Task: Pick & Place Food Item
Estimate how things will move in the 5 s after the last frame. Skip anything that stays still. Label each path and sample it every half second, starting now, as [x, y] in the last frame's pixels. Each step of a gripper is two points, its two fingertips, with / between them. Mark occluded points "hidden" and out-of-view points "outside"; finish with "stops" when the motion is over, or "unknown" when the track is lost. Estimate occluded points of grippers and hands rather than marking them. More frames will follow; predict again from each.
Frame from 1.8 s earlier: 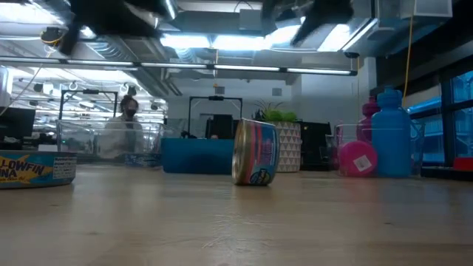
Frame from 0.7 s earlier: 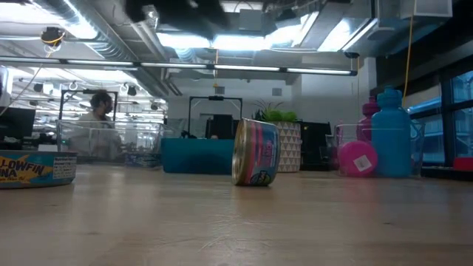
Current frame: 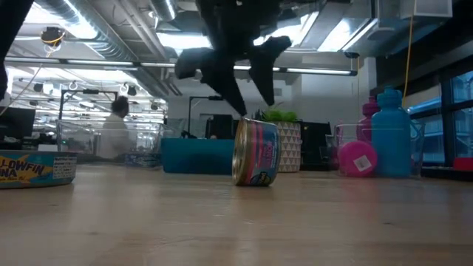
blue and pink salmon can: [256, 152] [256, 152] [256, 152] [256, 152] [256, 152] [252, 152] [238, 154] [236, 166] [237, 166] [230, 167] [200, 168]
robot's left gripper: [271, 108]/[246, 117] [275, 109]/[250, 120] [278, 90]/[254, 107] [275, 85]/[249, 92] [270, 97]/[240, 100] [275, 125]/[243, 130] [274, 140]/[242, 146] [274, 140]/[247, 148] [264, 147]/[240, 155] [256, 149]/[231, 155] [227, 147]/[199, 155]

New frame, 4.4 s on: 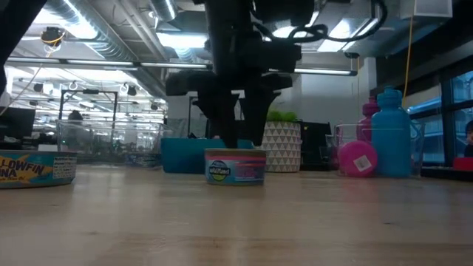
blue and pink salmon can: [236, 167] [206, 168] [181, 168] [177, 168] [177, 168] [177, 168] [177, 168] [158, 168] [135, 168] [121, 168] [107, 166]
robot's left gripper: [257, 149]/[233, 155] [237, 149]/[209, 155] [187, 143]/[158, 150] [192, 46]/[177, 47] [129, 97]/[120, 103] [138, 144]/[132, 151] [143, 134]/[138, 139] [152, 125]/[148, 129] [147, 152]/[145, 159] [129, 156]/[128, 164] [117, 141]/[118, 149]
robot's right gripper: outside outside outside [429, 20]/[440, 43] [298, 101]/[318, 113] [247, 132]/[271, 148] [229, 151]/[256, 169] [183, 139]/[214, 166] [133, 85]/[167, 133] [145, 99]/[179, 140] [148, 104]/[182, 142]

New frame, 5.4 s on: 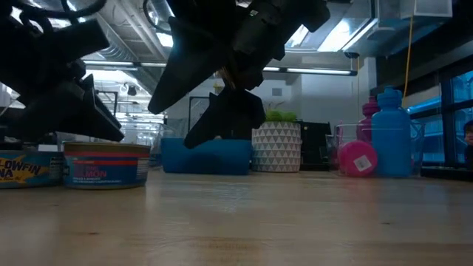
blue and pink salmon can: [107, 166] [108, 166] [122, 166] [179, 167] [201, 168] [180, 168] [183, 168] [191, 168] [198, 168] stops
robot's left gripper: [120, 131]/[121, 139] [119, 134]/[121, 142] [129, 148]/[127, 156] [174, 150]/[173, 158] [226, 157]/[225, 164] [193, 111]/[188, 115] [158, 138]/[148, 142] [155, 148]/[147, 153] [168, 140]/[161, 146] [183, 134]/[177, 138] [181, 136]/[174, 140]
robot's right gripper: [153, 111]/[187, 144] [156, 115]/[189, 146] [160, 118]/[193, 148] [238, 87]/[263, 102] [281, 67]/[307, 82] [278, 69]/[303, 81] [276, 70]/[301, 81] stops

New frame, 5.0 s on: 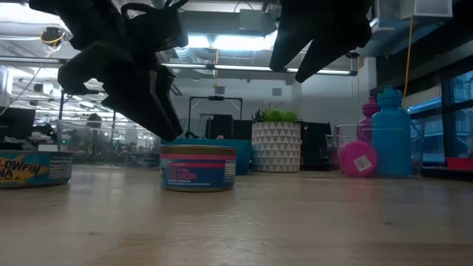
blue and pink salmon can: [198, 168] [200, 168] [200, 168] [197, 167] [195, 167] [193, 167] [191, 167] [188, 167] [181, 167] [173, 166] [188, 167]
robot's left gripper: [181, 136]/[174, 140] [183, 147]/[177, 152] [180, 148]/[174, 155] [179, 141]/[173, 149] [181, 135]/[176, 142] [181, 135]/[176, 142] [177, 143]/[172, 150] [180, 144]/[177, 150] [168, 156]/[168, 158] [158, 159]/[157, 164] [154, 186]/[154, 194]

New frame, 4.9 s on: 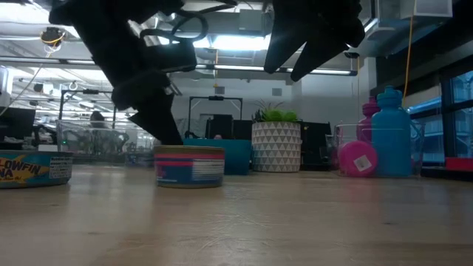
blue and pink salmon can: [189, 167] [185, 166] [179, 166] [168, 166] [165, 166] [165, 166] [165, 166] [173, 166] [180, 166] [180, 166] [193, 168]
robot's left gripper: [153, 186]/[152, 195] [156, 177]/[156, 185] [165, 155]/[164, 159] [156, 149]/[155, 151] [143, 106]/[142, 107] [120, 129]/[119, 130] [129, 117]/[128, 117] [142, 144]/[141, 146] [149, 140]/[149, 141] [150, 131]/[150, 132] [145, 136]/[145, 137]
robot's right gripper: [267, 73]/[293, 80] [266, 73]/[292, 80] [257, 92]/[282, 95] [240, 112]/[255, 113] [210, 112]/[223, 115] [181, 89]/[195, 95] [186, 136]/[200, 138] [204, 150]/[217, 148] [212, 162]/[226, 159] [215, 167]/[228, 167] [223, 160]/[226, 161]

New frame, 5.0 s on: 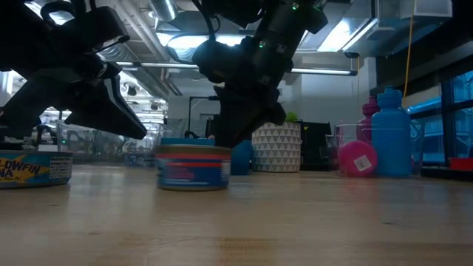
blue and pink salmon can: [193, 168] [198, 165] [202, 163] [206, 162] [204, 166] [206, 166] [206, 166] [211, 166] [206, 165] [198, 165] [208, 166]
robot's left gripper: [145, 136]/[145, 137] [144, 137]/[143, 138] [144, 137]/[143, 139] [135, 135]/[135, 137] [120, 130]/[119, 132] [157, 138]/[156, 140] [190, 122]/[186, 134] [200, 146]/[201, 156] [182, 160]/[185, 168] [158, 169]/[161, 179] [155, 181]/[159, 190]
robot's right gripper: [223, 160]/[226, 161] [224, 161]/[225, 161] [223, 142]/[223, 142] [216, 129]/[216, 129] [203, 90]/[203, 90] [227, 122]/[228, 122] [269, 133]/[273, 129] [279, 131]/[283, 126] stops

